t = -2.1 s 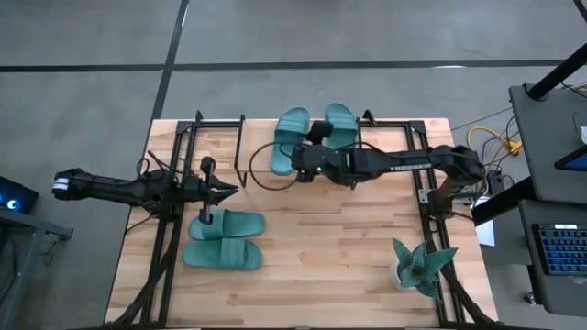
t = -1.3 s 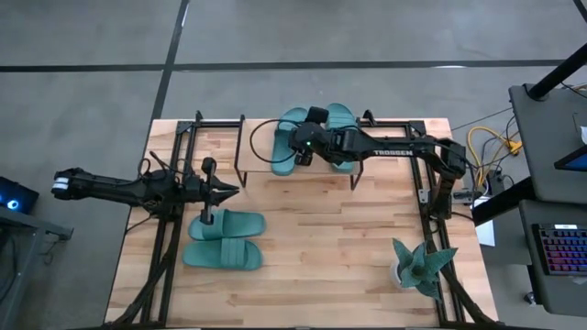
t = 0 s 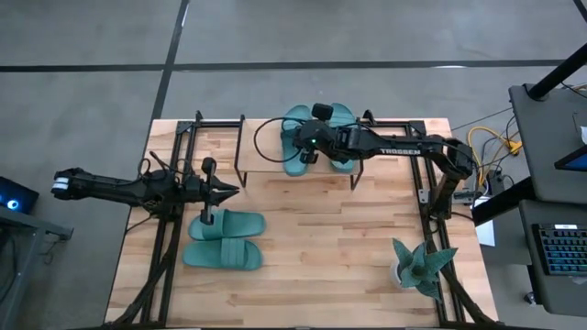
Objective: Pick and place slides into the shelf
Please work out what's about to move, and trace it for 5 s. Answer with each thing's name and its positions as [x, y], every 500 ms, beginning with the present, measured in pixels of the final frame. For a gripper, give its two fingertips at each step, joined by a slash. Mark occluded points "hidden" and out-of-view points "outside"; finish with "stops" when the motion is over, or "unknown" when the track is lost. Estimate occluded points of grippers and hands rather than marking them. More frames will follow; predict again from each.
teal slide sandal: [296, 140] [305, 141] [307, 140] stops
robot's right gripper: [303, 126]/[303, 126] [311, 127]/[311, 127] [313, 126]/[313, 126] [315, 125]/[315, 125] [316, 126]/[316, 126] [315, 131]/[317, 123] [307, 146]/[309, 137] [301, 144]/[301, 136] [307, 134]/[307, 126] [308, 132]/[308, 128] [310, 126]/[310, 126]

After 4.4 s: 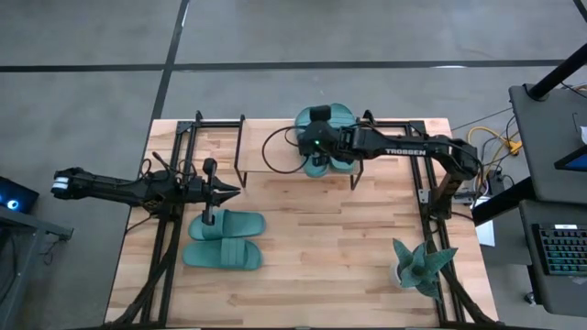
robot's left gripper: [239, 189]/[239, 191] [239, 189]/[239, 191] [239, 189]/[239, 191] [239, 189]/[239, 191] [239, 189]/[239, 191] [239, 190]/[239, 191] [240, 190]/[240, 191] [239, 189]/[239, 191] [240, 190]/[240, 191] [245, 190]/[244, 197] [247, 195]/[246, 202]
robot's right gripper: [308, 132]/[308, 127] [308, 129]/[308, 129] [311, 125]/[311, 124] [311, 124]/[311, 124] [310, 126]/[310, 125] [310, 128]/[310, 121] [295, 159]/[296, 152] [319, 180]/[319, 176] [341, 185]/[341, 180] stops

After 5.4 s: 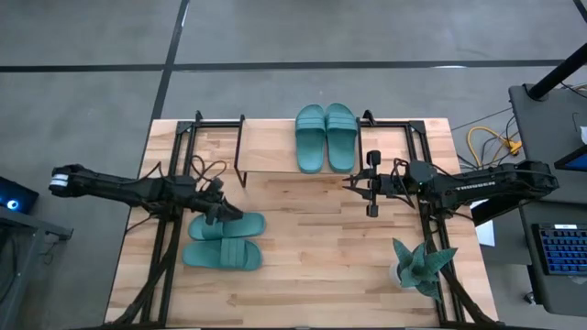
robot's left gripper: [242, 213]/[242, 216] [222, 211]/[225, 214] [211, 215]/[217, 218] [211, 220]/[216, 223] [235, 206]/[239, 209] [238, 207]/[245, 211] [221, 211]/[228, 217] [216, 213]/[224, 219] [220, 215]/[227, 220] [212, 216]/[216, 220] [213, 219]/[213, 219]

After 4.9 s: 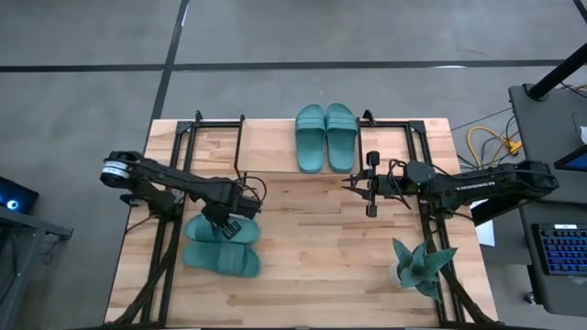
teal slide sandal: [222, 228] [222, 218] [225, 219] [235, 216] [245, 213] [255, 212] [264, 212] [270, 210] [282, 208] [298, 201] [314, 194]
robot's left gripper: [213, 221]/[214, 221] [211, 206]/[212, 206] [216, 202]/[216, 202] [232, 201]/[232, 201] [238, 196]/[238, 196] [249, 196]/[249, 196] [256, 194]/[256, 194] [259, 193]/[259, 193] [262, 190]/[263, 195] [256, 177]/[256, 187] [263, 183]/[263, 193]
robot's right gripper: [341, 186]/[341, 181] [343, 203]/[342, 198] [324, 217]/[322, 207] [292, 225]/[284, 213] [281, 229]/[272, 218] [280, 232]/[271, 222] [278, 233]/[270, 222] [275, 231]/[272, 229] [288, 228]/[286, 225] [309, 223]/[307, 220] [342, 207]/[342, 202]

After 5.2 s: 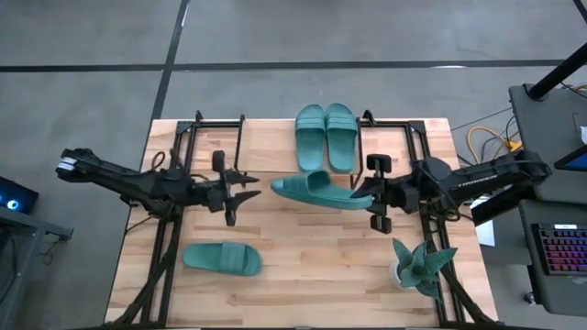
teal slide sandal: [320, 192] [320, 195] [319, 197] [319, 197] [319, 197] [314, 191] [295, 158] [278, 131] [274, 128] stops
robot's left gripper: [259, 181]/[261, 190] [259, 186]/[261, 195] [269, 180]/[271, 193] [287, 183]/[289, 202] [291, 192]/[291, 202] [290, 194]/[290, 195] [274, 171]/[275, 172] [258, 149]/[259, 150] stops
robot's right gripper: [351, 203]/[351, 199] [353, 202]/[353, 197] [354, 208]/[353, 203] [353, 207]/[352, 202] [351, 208]/[350, 203] [351, 208]/[350, 203] [358, 193]/[358, 172] [349, 194]/[348, 176] [348, 195]/[347, 177] [346, 196]/[345, 178] [335, 178]/[339, 165]

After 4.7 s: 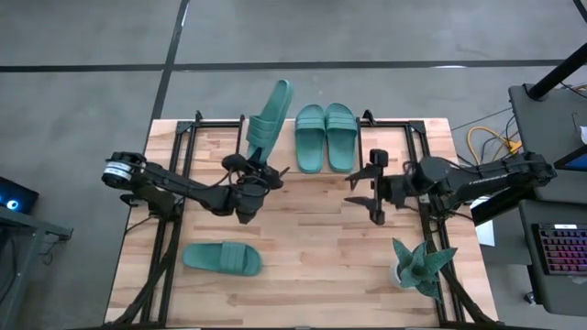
teal slide sandal: [269, 124] [275, 130] [280, 137] [286, 143] [284, 143] [282, 144] [279, 152] [276, 164] [276, 168] stops
robot's left gripper: [261, 147]/[262, 148] [267, 156]/[267, 156] [270, 160]/[271, 160] [270, 163]/[271, 163] [270, 163]/[270, 163] [257, 160]/[265, 169] [247, 188]/[252, 203] [249, 187]/[255, 201] [251, 184]/[258, 198] [258, 184]/[264, 196] [263, 187]/[263, 189]
robot's right gripper: [344, 198]/[344, 180] [327, 166]/[329, 155] [307, 151]/[305, 142] [306, 137]/[303, 127] [305, 133]/[304, 130] [302, 134]/[302, 131] [291, 145]/[291, 141] [291, 150]/[290, 146] [289, 155]/[289, 151] stops

